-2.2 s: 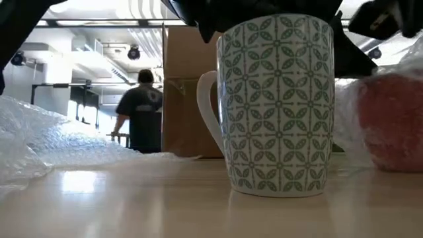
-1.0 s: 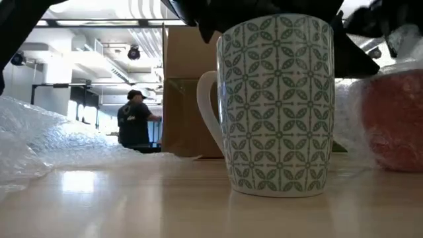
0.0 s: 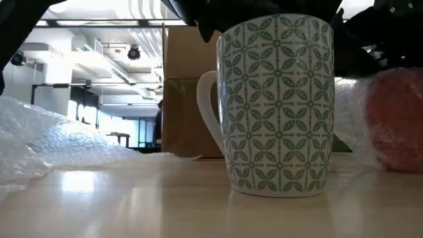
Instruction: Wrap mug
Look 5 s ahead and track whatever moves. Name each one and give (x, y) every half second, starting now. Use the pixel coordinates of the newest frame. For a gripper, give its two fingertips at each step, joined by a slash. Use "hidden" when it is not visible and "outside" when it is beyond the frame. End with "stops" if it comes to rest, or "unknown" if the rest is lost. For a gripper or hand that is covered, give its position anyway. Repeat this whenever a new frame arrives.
red mug in bubble wrap: (394, 120) (394, 121) (395, 121) (395, 122) (395, 122) (396, 121) (360, 29) hidden hidden hidden hidden
cardboard box: (227, 93) (227, 93) (227, 93) (227, 93) (227, 93) (227, 93) (227, 93) (224, 94) (220, 97) (216, 99) (220, 94)
bubble wrap sheet: (53, 145) (53, 145) (53, 145) (53, 145) (53, 145) (53, 145) (53, 145) (51, 148) (49, 150) stops
left gripper: (382, 68)/(375, 75) (380, 68)/(374, 76) (379, 69)/(372, 77) (378, 71)/(371, 79) (378, 69)/(371, 78) (359, 34)/(351, 44) outside outside outside (155, 19)/(152, 26) (158, 8)/(155, 16)
right gripper: (397, 78)/(420, 77) (400, 70)/(420, 68) (403, 61)/(419, 59) (403, 46)/(416, 41) (412, 69)/(421, 66) (400, 86)/(418, 83) outside outside outside (228, 76)/(241, 76) (233, 60)/(247, 60)

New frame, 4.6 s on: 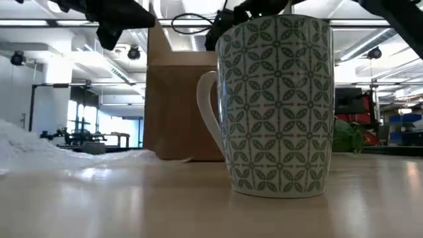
green patterned white mug: (272, 106) (272, 106) (272, 106) (272, 106) (272, 106) (272, 106) (272, 106) (272, 106) (289, 105) (332, 103) (367, 86)
cardboard box: (215, 99) (221, 93) stops
bubble wrap sheet: (46, 153) (46, 151) (46, 151) (46, 151) (46, 151) (46, 151) (46, 151) (46, 151) (49, 152) (64, 148) (89, 147)
left gripper: (155, 19)/(152, 26) (159, 6)/(156, 13) (163, 9)/(161, 17) (167, 6)/(165, 13) (168, 6)/(165, 14) (162, 8)/(160, 16) (118, 50)/(102, 58) (77, 119)/(57, 119) (89, 148)/(73, 146) (134, 150)/(121, 148) (184, 132)/(172, 130)
right gripper: (228, 76)/(241, 76) (235, 56)/(248, 56) (238, 76)/(251, 76) (241, 73)/(261, 73) outside outside (278, 11)/(291, 11) (276, 30)/(291, 32) (284, 57)/(300, 58) (321, 74)/(334, 74) (358, 65)/(371, 66)

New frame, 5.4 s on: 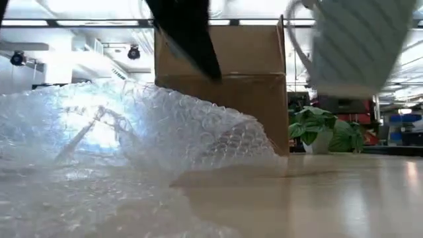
green patterned white mug: (357, 38) (278, 77) (279, 108) (265, 85) (245, 83) (263, 112) (297, 107) (257, 83) (234, 112) (252, 115) (317, 116)
bubble wrap sheet: (116, 157) (116, 157) (96, 149) (81, 144) (91, 149) (111, 154) (132, 145) (132, 137) (133, 136) (158, 166) (192, 186)
left gripper: (221, 79)/(215, 81) (82, 105)/(71, 108) outside outside outside outside outside outside outside outside outside
right gripper: (360, 13)/(373, 16) (282, 61)/(294, 64) (278, 92)/(289, 93) (268, 63)/(279, 64) (253, 63)/(263, 66) (265, 97)/(276, 100) (295, 91)/(306, 94) (263, 66)/(274, 70) (239, 99)/(248, 103) (253, 103)/(263, 106) (310, 101)/(321, 103)

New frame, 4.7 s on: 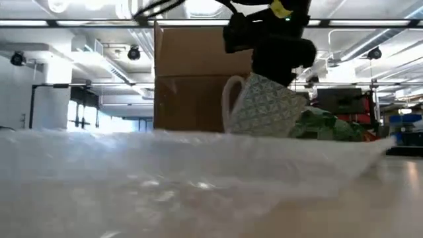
green patterned white mug: (263, 117) (353, 115) (327, 73) (285, 56) (238, 64) (237, 108) (221, 114) stops
bubble wrap sheet: (169, 180) (208, 190) (211, 192) (211, 193) (211, 193) (211, 193) (211, 193) (211, 193) (211, 193) (212, 193) (215, 191)
left gripper: outside outside (38, 169)/(24, 169) (81, 128)/(69, 129) (127, 52)/(121, 55) (128, 58)/(122, 62) (123, 59)/(117, 63) (121, 58)/(115, 61) (125, 54)/(119, 58) (140, 43)/(135, 47) (141, 42)/(136, 47)
right gripper: (262, 104)/(272, 108) (342, 99)/(354, 100) (327, 50)/(339, 53) (290, 29)/(302, 33) (242, 38)/(253, 42) (231, 77)/(244, 79) (235, 73)/(251, 71) (323, 67)/(334, 64) (395, 73)/(403, 70) outside outside

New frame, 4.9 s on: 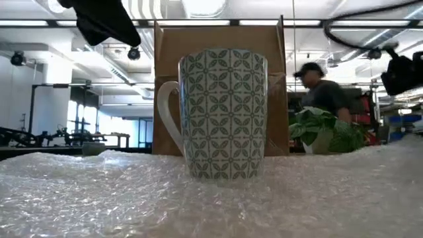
bubble wrap sheet: (214, 192) (218, 188) (223, 185) (223, 185) (222, 185) (221, 186) (245, 163) (256, 149) stops
left gripper: (141, 42)/(135, 47) (142, 41)/(137, 46) (143, 40)/(138, 45) (144, 40)/(139, 45) (145, 40)/(139, 45) (145, 40)/(140, 44) (147, 39)/(142, 43) (149, 37)/(144, 42) (164, 40)/(157, 46) (188, 46)/(177, 55) (193, 47)/(183, 58)
right gripper: outside outside (319, 38)/(327, 33) (346, 63)/(354, 59) (379, 94)/(388, 92) (413, 126)/(422, 124) (309, 52)/(321, 54) (219, 38)/(232, 42) (188, 47)/(201, 52) (190, 47)/(203, 52) (219, 48)/(236, 53)

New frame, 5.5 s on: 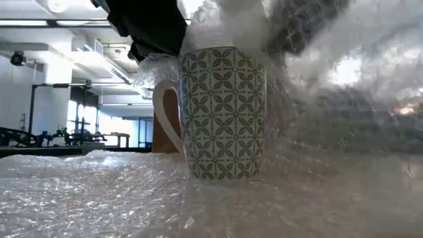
green patterned white mug: (219, 114) (222, 114) (224, 113) (229, 112) (229, 114) (228, 114) (229, 113) (229, 114) (233, 115) stops
bubble wrap sheet: (256, 145) (253, 148) (250, 151) (235, 157) (221, 162) (219, 162) (218, 162) (219, 161) (239, 158) (233, 161) (241, 157)
left gripper: (186, 45)/(178, 58) (197, 43)/(187, 51) (208, 42)/(196, 44) (215, 50)/(199, 52) (211, 63)/(194, 69) (197, 34)/(176, 49) (198, 26)/(179, 43) (214, 50)/(202, 58) (220, 57)/(210, 63) (220, 56)/(211, 63) (218, 59)/(209, 65)
right gripper: (268, 52)/(291, 56) (263, 49)/(286, 55) (258, 46)/(281, 55) (259, 46)/(282, 56) (254, 38)/(275, 46) (254, 35)/(276, 47) (257, 36)/(281, 52) (257, 36)/(281, 51) (248, 29)/(271, 36) (247, 31)/(268, 35) (237, 24)/(261, 26)

